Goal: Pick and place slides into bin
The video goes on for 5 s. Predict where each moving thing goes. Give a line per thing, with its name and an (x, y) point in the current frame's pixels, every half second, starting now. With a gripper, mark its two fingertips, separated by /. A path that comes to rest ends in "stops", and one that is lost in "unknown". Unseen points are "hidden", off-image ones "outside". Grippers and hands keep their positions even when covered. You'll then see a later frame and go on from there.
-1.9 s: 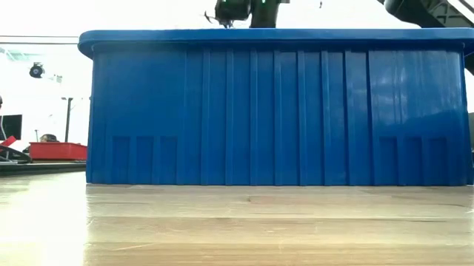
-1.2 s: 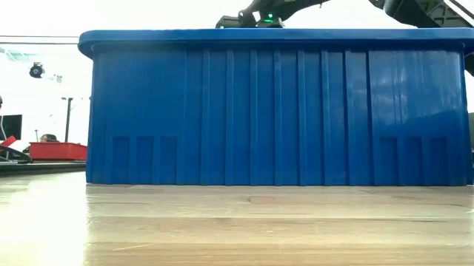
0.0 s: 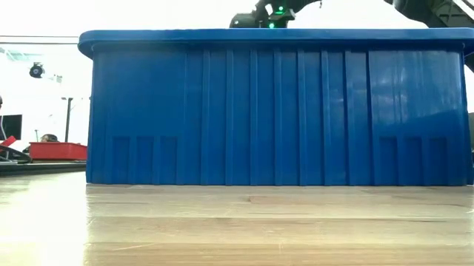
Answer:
right gripper: (267, 89)/(276, 89) (264, 102)/(273, 102) (263, 107)/(272, 107) (259, 90)/(268, 90) (241, 63)/(253, 63) (227, 28)/(246, 29) outside outside outside outside outside

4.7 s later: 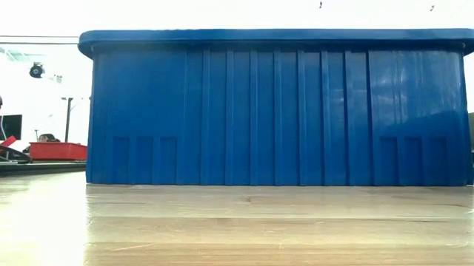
black slide sandal: hidden hidden hidden hidden hidden hidden hidden hidden (409, 48) hidden (274, 16)

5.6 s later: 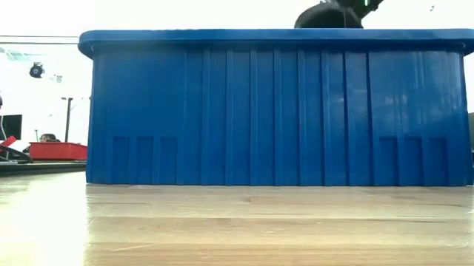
right gripper: (326, 35)/(337, 38) (348, 81)/(359, 81) (352, 122)/(363, 122) (344, 129)/(367, 129) (338, 102)/(358, 102) (333, 64)/(349, 64) outside outside outside outside outside

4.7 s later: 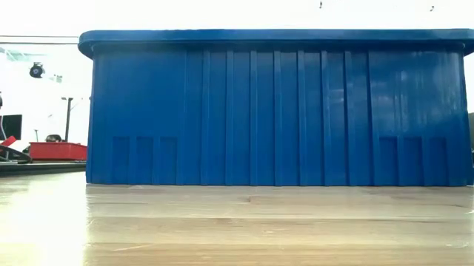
black slide sandal: hidden hidden hidden hidden hidden hidden hidden hidden (384, 7) (370, 7) (367, 7)

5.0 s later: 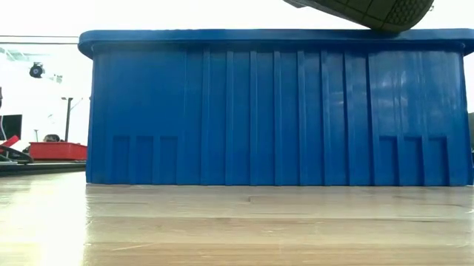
black slide sandal: (367, 7) (367, 7) (363, 7) (353, 6) (331, 8) (290, 11) (253, 13) hidden hidden hidden hidden

